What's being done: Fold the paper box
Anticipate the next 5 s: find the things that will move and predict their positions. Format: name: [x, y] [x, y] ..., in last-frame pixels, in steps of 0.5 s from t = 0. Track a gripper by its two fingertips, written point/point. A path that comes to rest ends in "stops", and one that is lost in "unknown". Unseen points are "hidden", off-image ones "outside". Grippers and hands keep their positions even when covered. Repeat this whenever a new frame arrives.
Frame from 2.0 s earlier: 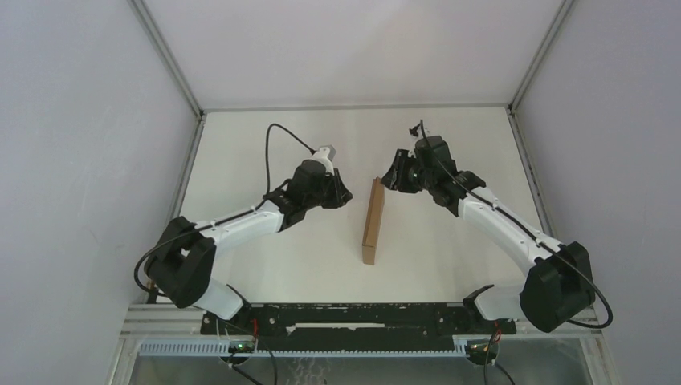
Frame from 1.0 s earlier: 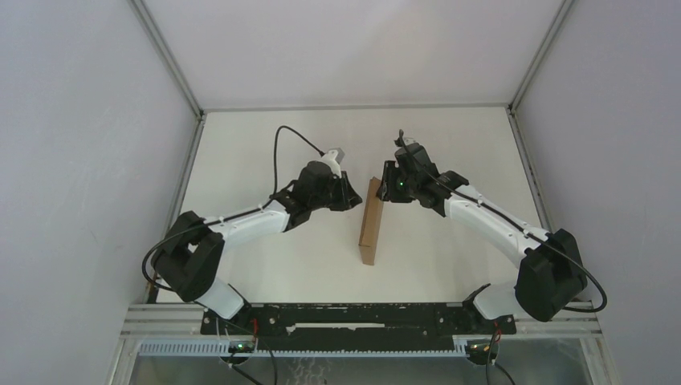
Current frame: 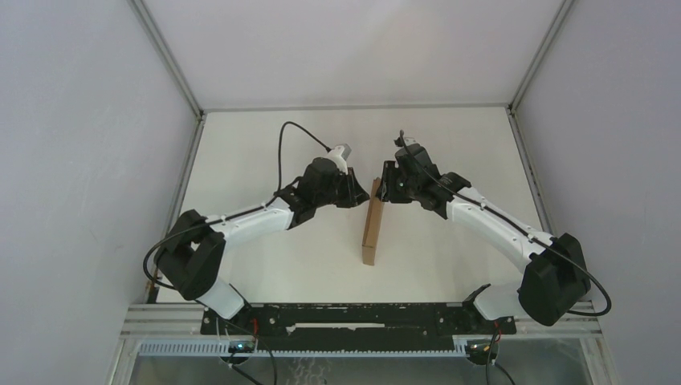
robot's left gripper: [367, 196]/[368, 196] [367, 196]/[369, 196] [366, 196]/[367, 196] [364, 195]/[366, 195] [365, 197]/[366, 197] [371, 195]/[373, 195] [372, 193]/[373, 193] [372, 176]/[374, 176] [372, 176]/[374, 177] [379, 181]/[380, 181] [382, 183]/[384, 183]

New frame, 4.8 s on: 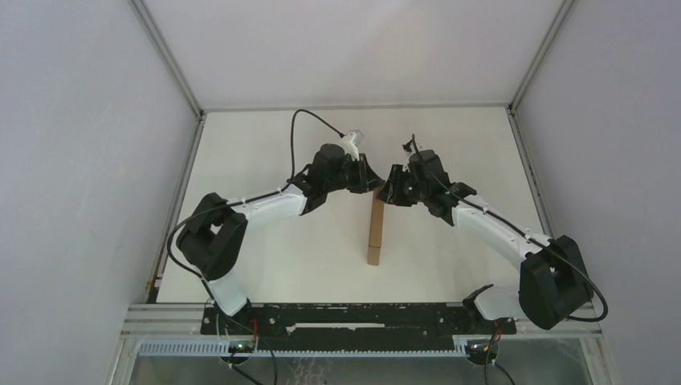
robot's right gripper: [379, 196]/[386, 197] [383, 201]/[391, 201] [387, 213]/[390, 212] [384, 229]/[384, 229] [380, 234]/[381, 234] [379, 238]/[380, 238] [381, 230]/[382, 229] [379, 241]/[380, 241] [390, 219]/[393, 218] [379, 196]/[382, 196] [375, 201]/[377, 201]

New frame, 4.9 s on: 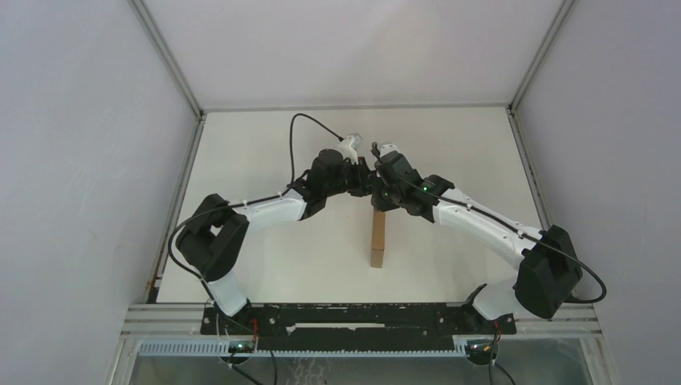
brown cardboard box: [379, 225] [376, 226] [368, 227] [351, 230] [345, 231] [345, 231] [344, 225] [344, 218] [345, 212] stops
robot's left gripper: [383, 184]/[384, 184] [377, 184]/[381, 185] [367, 183]/[373, 184] [345, 207]/[352, 207] [318, 178]/[325, 177] [328, 180]/[337, 178] [332, 181]/[340, 180] [322, 189]/[329, 188] [315, 202]/[322, 201] [307, 207]/[325, 205] [262, 194]/[288, 192]
robot's right gripper: [375, 201]/[377, 201] [378, 192]/[393, 189] [380, 192]/[398, 189] [387, 214]/[404, 212] [361, 258]/[376, 252] [359, 277]/[375, 270] [363, 257]/[379, 254] [375, 241]/[391, 240] [382, 210]/[398, 211] [384, 198]/[410, 200] [385, 203]/[412, 197]

